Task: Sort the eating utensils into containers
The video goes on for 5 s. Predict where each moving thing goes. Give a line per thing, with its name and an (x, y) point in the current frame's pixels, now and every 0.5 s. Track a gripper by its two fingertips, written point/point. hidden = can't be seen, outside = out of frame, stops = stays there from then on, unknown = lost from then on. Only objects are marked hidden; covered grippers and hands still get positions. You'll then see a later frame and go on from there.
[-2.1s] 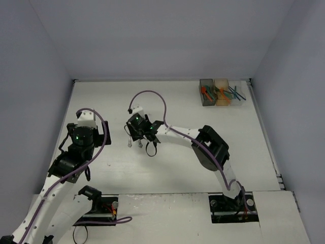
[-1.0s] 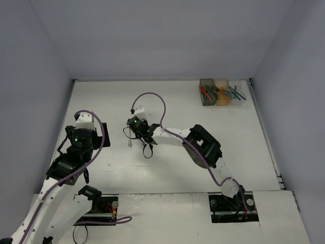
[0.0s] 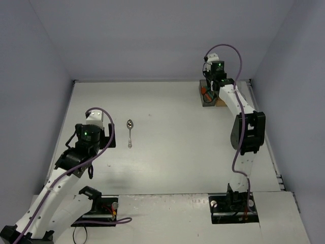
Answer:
ornate silver spoon: (211, 80) (208, 85) (209, 92) stops
ornate silver spoon: (130, 133) (130, 133) (130, 133) (130, 133) (130, 133) (135, 129) (150, 120) (157, 116) (159, 117) (160, 117) (161, 118)
robot's left gripper: (90, 135)/(111, 135) (95, 136)/(116, 137) (108, 136)/(127, 136) (123, 133)/(137, 132) (128, 130)/(132, 130) (136, 131)/(137, 130) (149, 115)/(150, 114) (157, 113)/(158, 112) (158, 113)/(158, 112) (159, 114)/(159, 113) (161, 114)/(162, 113)
robot's right gripper: (211, 81)/(212, 81) (207, 90)/(210, 90) (210, 77)/(222, 76) (211, 97)/(226, 98) (211, 108)/(227, 109) (186, 121)/(200, 118) (157, 129)/(170, 125) (154, 126)/(162, 125) (158, 126)/(159, 126) (158, 126)/(161, 126) (163, 123)/(169, 122)

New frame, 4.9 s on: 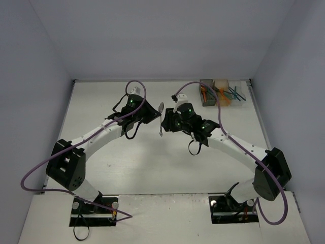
ornate silver spoon: (161, 119) (163, 116) (164, 118) (167, 116) (180, 110) (203, 93) (210, 88) (207, 91) stops
robot's left gripper: (160, 114)/(161, 114) (163, 111)/(163, 111) (163, 113)/(164, 113) (165, 112)/(165, 111) (151, 116)/(160, 110) (113, 119)/(127, 117) (104, 136)/(119, 137) (104, 136)/(118, 136) (102, 135)/(117, 135) (94, 130)/(110, 130) (90, 131)/(107, 130)
robot's right gripper: (162, 123)/(168, 122) (161, 122)/(167, 121) (160, 121)/(166, 120) (163, 120)/(165, 120) (180, 115)/(181, 115) (204, 95)/(206, 95) (210, 93)/(211, 92) (208, 93)/(212, 93) (215, 84)/(227, 84) (249, 102)/(276, 108) (256, 120)/(283, 129)

